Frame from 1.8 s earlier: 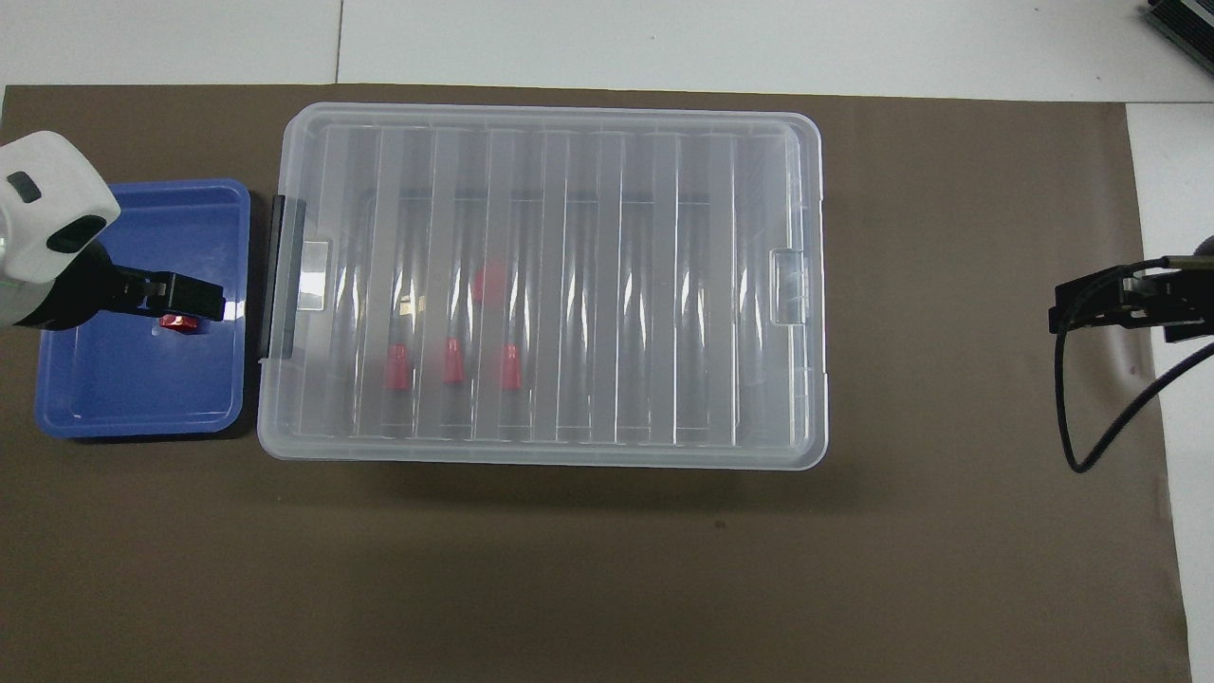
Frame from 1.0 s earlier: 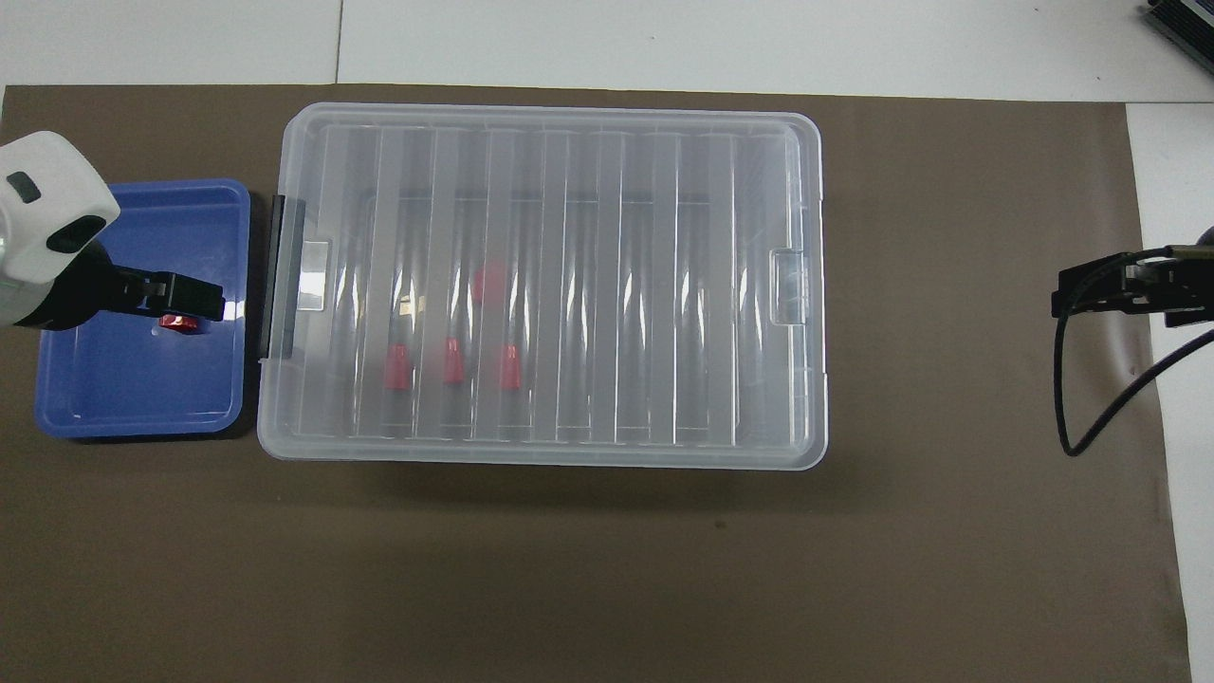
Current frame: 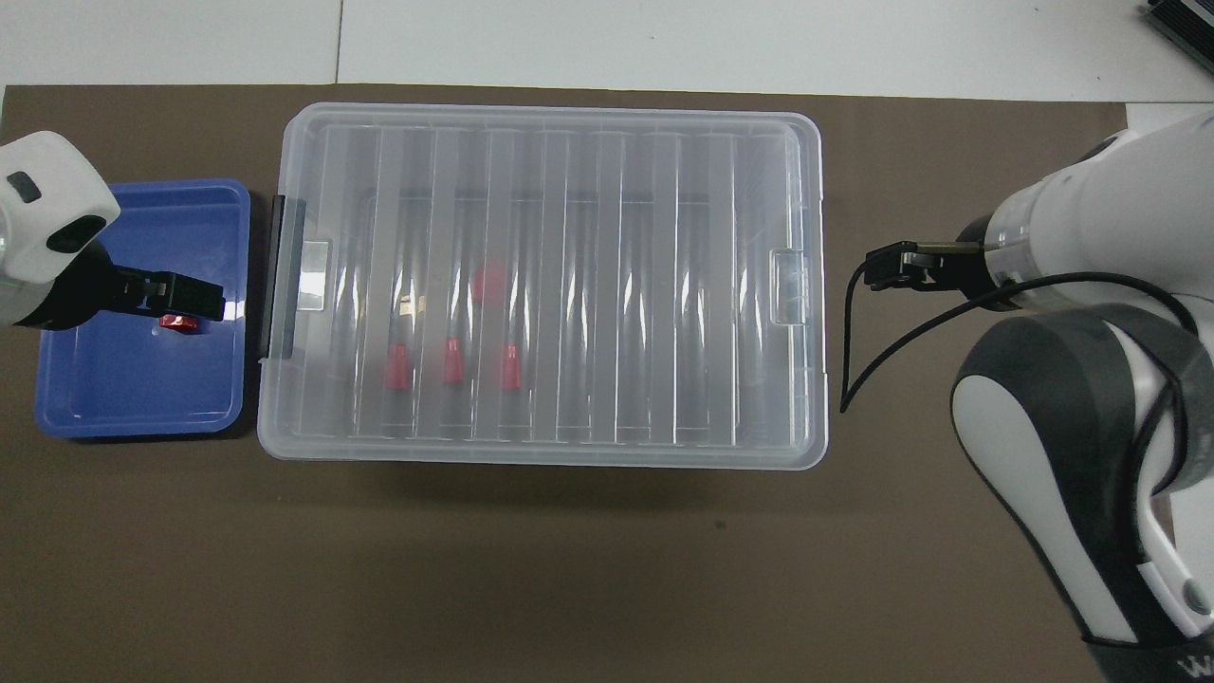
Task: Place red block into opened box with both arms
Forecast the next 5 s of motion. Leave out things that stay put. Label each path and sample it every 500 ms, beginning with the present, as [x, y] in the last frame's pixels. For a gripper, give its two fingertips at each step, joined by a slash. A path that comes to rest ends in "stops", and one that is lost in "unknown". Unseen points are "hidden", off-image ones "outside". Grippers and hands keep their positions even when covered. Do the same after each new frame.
clear ribbed plastic lid: [548, 285] [548, 285] [548, 285] [548, 285] [557, 285] [590, 285] [663, 286] [735, 287] [768, 288] stops
robot's left gripper: [214, 305]/[118, 299] [214, 305]/[118, 299] [214, 305]/[118, 299] [214, 305]/[118, 299] [214, 305]/[118, 299] [214, 305]/[118, 299] [214, 305]/[118, 299] [214, 305]/[118, 299] [215, 306]/[119, 300] [200, 305]/[104, 301] [145, 297]/[43, 289]
robot's right gripper: [937, 289]/[852, 282] [903, 291]/[823, 285] [877, 295]/[800, 291] [874, 302]/[799, 299] [885, 301]/[810, 297] [929, 288]/[854, 292] [991, 278]/[917, 290] [1064, 274]/[992, 296] [1085, 274]/[1015, 300] [1094, 282]/[1018, 301] [1075, 300]/[985, 299]

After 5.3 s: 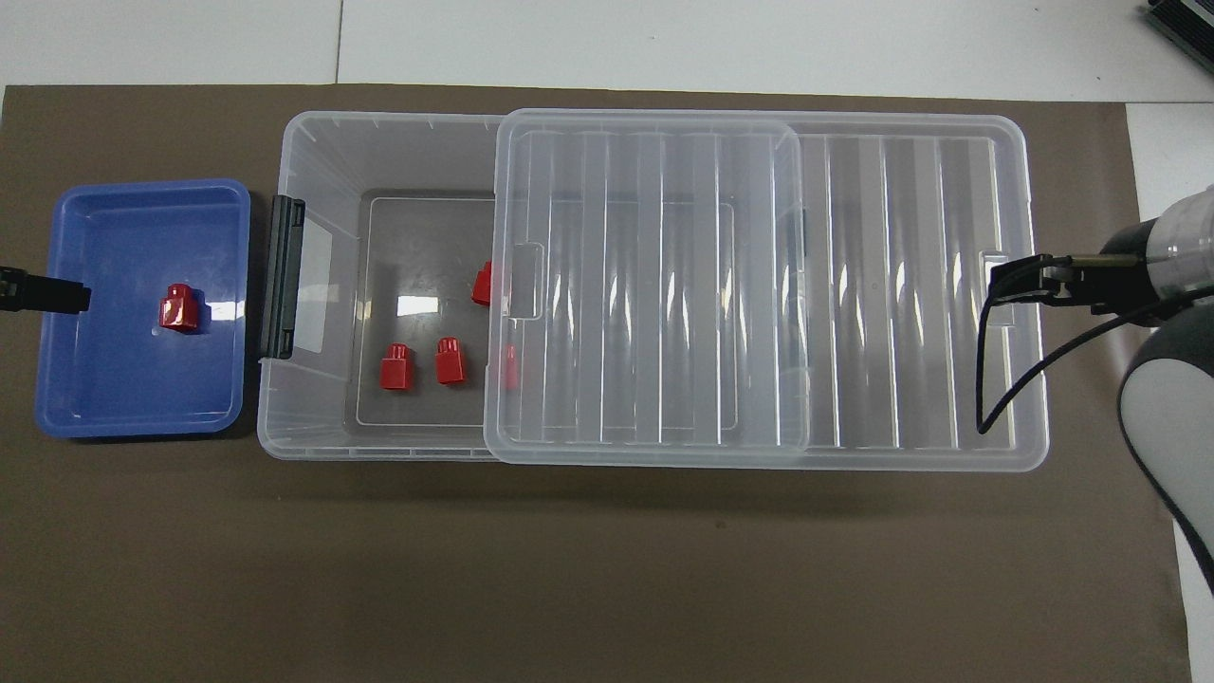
red block: [180, 309] [180, 309] [180, 309] [180, 309] [180, 309] [179, 308] [168, 303] [131, 276] [209, 254] [321, 245] [384, 255]
robot's left gripper: [73, 296]/outside [149, 281]/[63, 284] [176, 297]/[100, 303] [182, 301]/[112, 310] [199, 302]/[132, 310] [194, 312]/[156, 314] [186, 311]/[161, 312] [128, 277]/[98, 279] [232, 250]/[203, 261] [347, 229]/[321, 247] [397, 250]/[372, 266]
robot's right gripper: [1091, 302]/[995, 295] [1157, 309]/[1050, 298] [1152, 317]/[1046, 306] [1144, 321]/[1038, 310] [1141, 326]/[1036, 316] [1082, 327]/[978, 326] [1106, 326]/[1001, 321] stops

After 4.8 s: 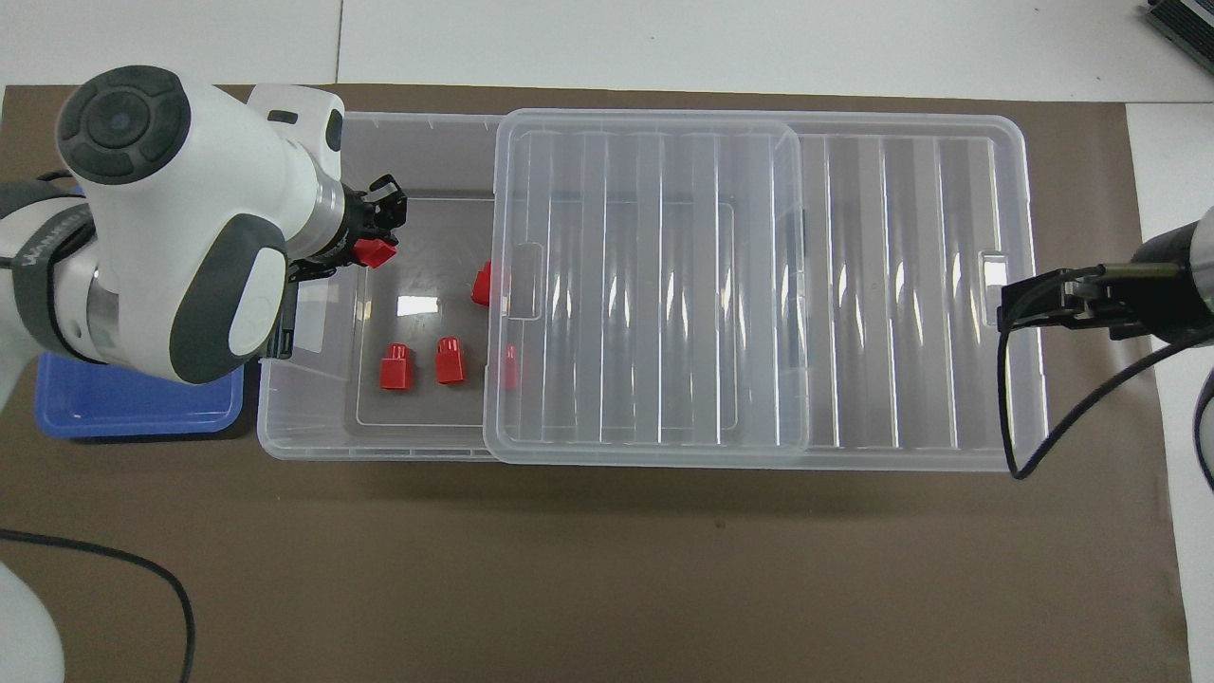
red block: [372, 245] [401, 268] [423, 269] stops
robot's left gripper: [386, 235]/[362, 253] [419, 265]/[396, 277] [434, 262]/[412, 274] [431, 264]/[410, 275] [432, 264]/[411, 275] [441, 261]/[400, 282] [437, 261]/[394, 284] [426, 247]/[382, 271] [389, 250]/[339, 279] [313, 259]/[248, 287] [169, 276]/[65, 285]
robot's right gripper: [1110, 326]/[1006, 320] [1110, 326]/[1006, 320] [1109, 326]/[1005, 320] [1109, 326]/[1004, 320] [1108, 326]/[1003, 321] [1104, 328]/[1003, 323] [1082, 307]/[1048, 303] [1073, 283]/[1073, 283] [1072, 262]/[1071, 262] [1056, 259]/[1055, 258] [1037, 256]/[1036, 256]

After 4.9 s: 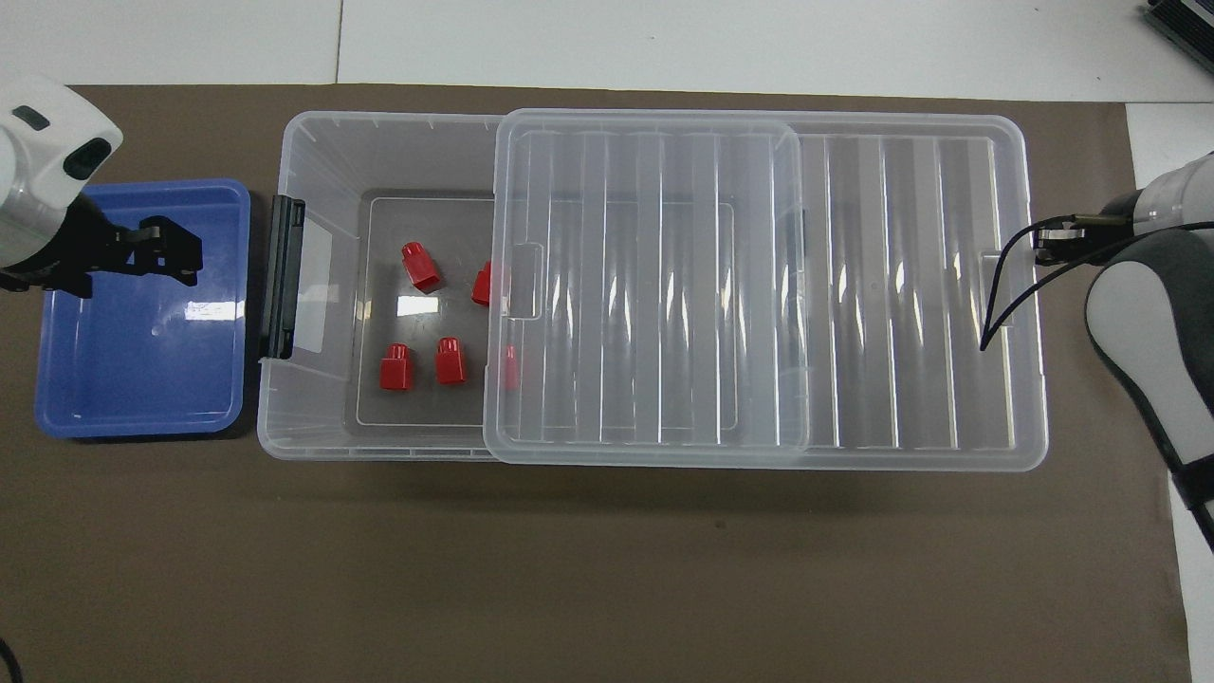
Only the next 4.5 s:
clear ribbed plastic lid: [763, 288] [700, 287] [639, 286] [586, 285] [563, 285] [557, 285] stops
robot's left gripper: [184, 273]/[89, 285] [139, 290]/[34, 292] [57, 310]/outside [26, 339]/outside stops
robot's right gripper: [1041, 256]/[1041, 256] [996, 254]/[996, 254] [908, 264]/[907, 264] [854, 275]/[853, 275] [836, 279]/[835, 279] [833, 280]/[832, 280] [829, 281]/[828, 281] [835, 277]/[834, 277] [930, 278]/[920, 277] [1089, 293]/[1006, 283]

